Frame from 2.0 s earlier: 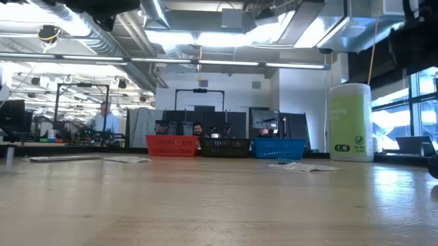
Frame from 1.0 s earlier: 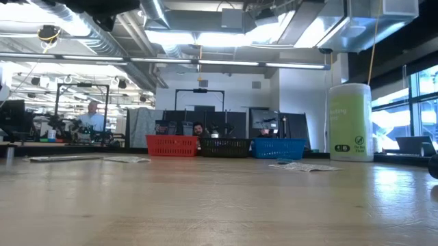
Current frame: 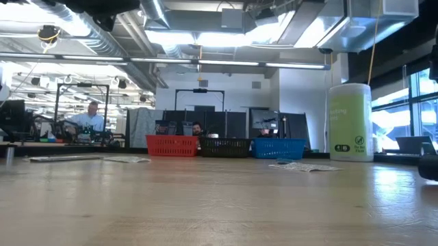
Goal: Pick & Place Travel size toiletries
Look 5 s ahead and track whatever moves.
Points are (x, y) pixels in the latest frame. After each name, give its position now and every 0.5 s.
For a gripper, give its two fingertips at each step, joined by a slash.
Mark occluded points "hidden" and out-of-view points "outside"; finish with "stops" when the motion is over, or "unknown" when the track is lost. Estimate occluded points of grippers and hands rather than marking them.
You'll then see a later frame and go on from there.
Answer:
dark shave butter tube: (435, 168) (435, 168) (413, 126) (391, 85) (373, 41) hidden hidden hidden hidden hidden hidden
robot's left gripper: (140, 4)/(137, 0) (140, 4)/(137, 0) (140, 4)/(137, 0) (139, 4)/outside (136, 36)/(130, 32) (166, 19)/(152, 9) outside outside outside outside outside
robot's right gripper: outside outside outside (393, 90)/(384, 107) (372, 1)/(354, 39) outside outside outside outside outside outside

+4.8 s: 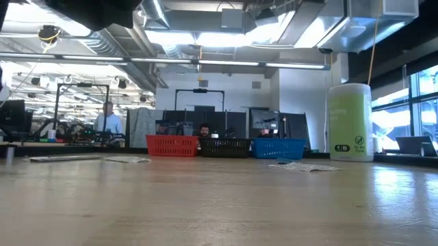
dark shave butter tube: hidden hidden hidden hidden hidden hidden hidden hidden hidden (248, 19) (240, 46)
robot's left gripper: outside outside outside outside outside outside outside outside outside outside (243, 41)/(246, 32)
robot's right gripper: outside outside outside outside outside outside outside outside outside outside outside/(275, 10)

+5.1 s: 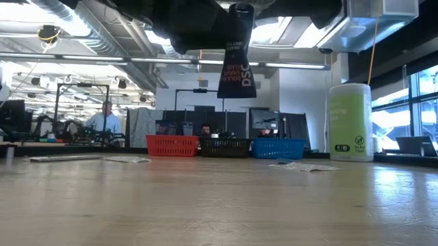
dark shave butter tube: (237, 53) (240, 58) (251, 48) (253, 45) (252, 43) (251, 38) (265, 16) hidden hidden hidden hidden
robot's left gripper: (243, 42)/(245, 33) (243, 48)/(247, 41) (251, 34)/(255, 25) (253, 29)/(257, 19) (252, 30)/(257, 20) (250, 38)/(252, 28) (215, 90)/(211, 85) (215, 22)/(214, 8) outside outside outside
robot's right gripper: outside/(271, 13) (248, 1)/(248, 19) (246, 3)/(245, 23) (245, 6)/(245, 20) (244, 8)/(244, 21) outside/(241, 13) outside outside outside outside outside

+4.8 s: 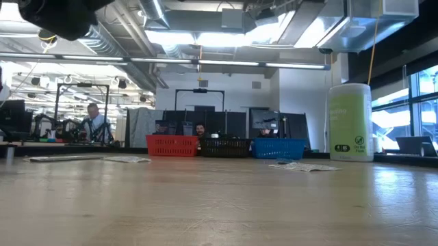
dark shave butter tube: hidden hidden hidden hidden hidden hidden hidden hidden hidden (195, 62) (187, 74)
robot's left gripper: outside outside outside outside outside outside outside outside (181, 8)/(181, 8) (183, 54)/(183, 54) (176, 72)/(176, 72)
robot's right gripper: outside outside outside outside outside outside outside (335, 36)/(330, 43) (354, 131)/(354, 131) (347, 137)/(347, 137) (341, 118)/(341, 118)

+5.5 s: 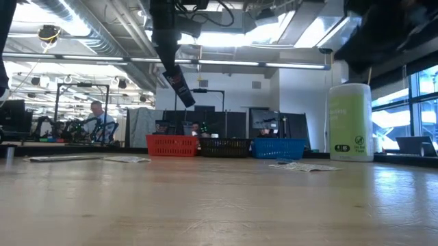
dark shave butter tube: (179, 85) (174, 95) (177, 98) (186, 107) (181, 119) (180, 135) stops
robot's left gripper: (171, 76)/(171, 76) (168, 79)/(168, 79) (171, 88)/(171, 88) (181, 93)/(181, 93) (177, 106)/(177, 106) (176, 119)/(176, 119) (173, 121)/(173, 121) (170, 125)/(170, 125) (172, 125)/(172, 125) (169, 123)/(169, 124) (184, 103)/(186, 103)
robot's right gripper: (336, 59)/(336, 59) (348, 27)/(347, 28) (356, 12)/(355, 12) (361, 27)/(361, 27) (364, 29)/(363, 29) (364, 30)/(363, 30) (364, 31)/(364, 31) stops

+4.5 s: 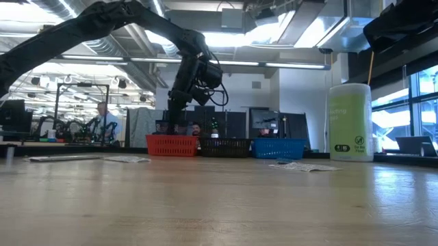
robot's left gripper: (169, 123)/(169, 124) (184, 103)/(186, 103) (214, 66)/(214, 65) (235, 22)/(235, 22) outside (198, 1)/(198, 1) (156, 37)/(156, 35) (157, 55)/(153, 49) stops
robot's right gripper: (367, 30)/(366, 30) (367, 32)/(367, 32) (368, 32)/(367, 33) (367, 33)/(367, 33) (368, 29)/(363, 34) (363, 28)/(359, 32) (348, 23)/(346, 25) (332, 60)/(330, 63) (318, 111)/(322, 115) (307, 151)/(315, 152) (312, 166)/(320, 166)

